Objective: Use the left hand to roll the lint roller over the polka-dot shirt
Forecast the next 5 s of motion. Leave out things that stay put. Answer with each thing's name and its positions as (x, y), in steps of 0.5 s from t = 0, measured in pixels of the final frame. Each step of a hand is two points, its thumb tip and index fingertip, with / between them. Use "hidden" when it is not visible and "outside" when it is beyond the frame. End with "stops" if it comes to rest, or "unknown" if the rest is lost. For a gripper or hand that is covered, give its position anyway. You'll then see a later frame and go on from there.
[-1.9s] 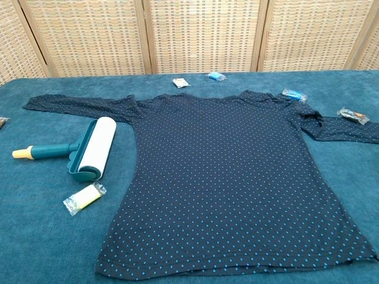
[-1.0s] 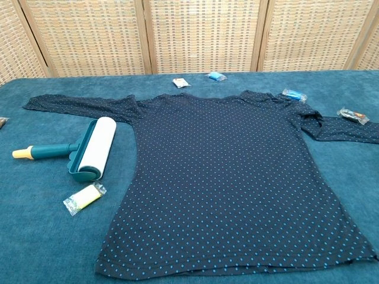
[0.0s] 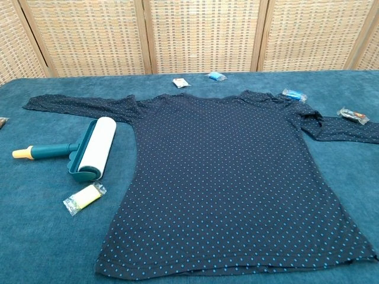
teal lint roller: (81, 150) (81, 150) (81, 150) (81, 150) (81, 150) (81, 146) (85, 133) (106, 122) (127, 126) (141, 136) (160, 140)
five-fingered robot hand: outside outside (19, 142)/(26, 126) (37, 152)/(44, 136) (47, 158)/(54, 143) (49, 153)/(54, 140) (51, 136)/(56, 124) (69, 121)/(77, 108) (90, 119)/(99, 107) (104, 129)/(114, 117) (122, 136)/(134, 122)

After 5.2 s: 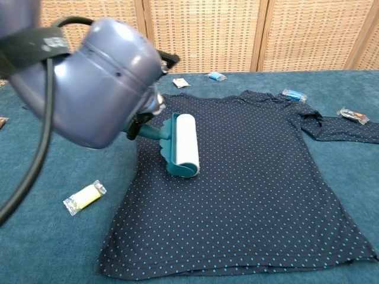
teal lint roller: (169, 140) (201, 141) (198, 146) (147, 147) (142, 147) (182, 149) (213, 153) (190, 153) (157, 140) (130, 134) (105, 138)
five-fingered robot hand: (132, 138)/(144, 123) (167, 139)/(178, 124) (160, 143)/(172, 128) (111, 140)/(121, 127) (105, 141)/(115, 128) (145, 145)/(156, 131) (177, 149)/(188, 134) (152, 150)/(163, 135) (119, 140)/(129, 125) (89, 130)/(102, 114) (57, 126)/(76, 108)

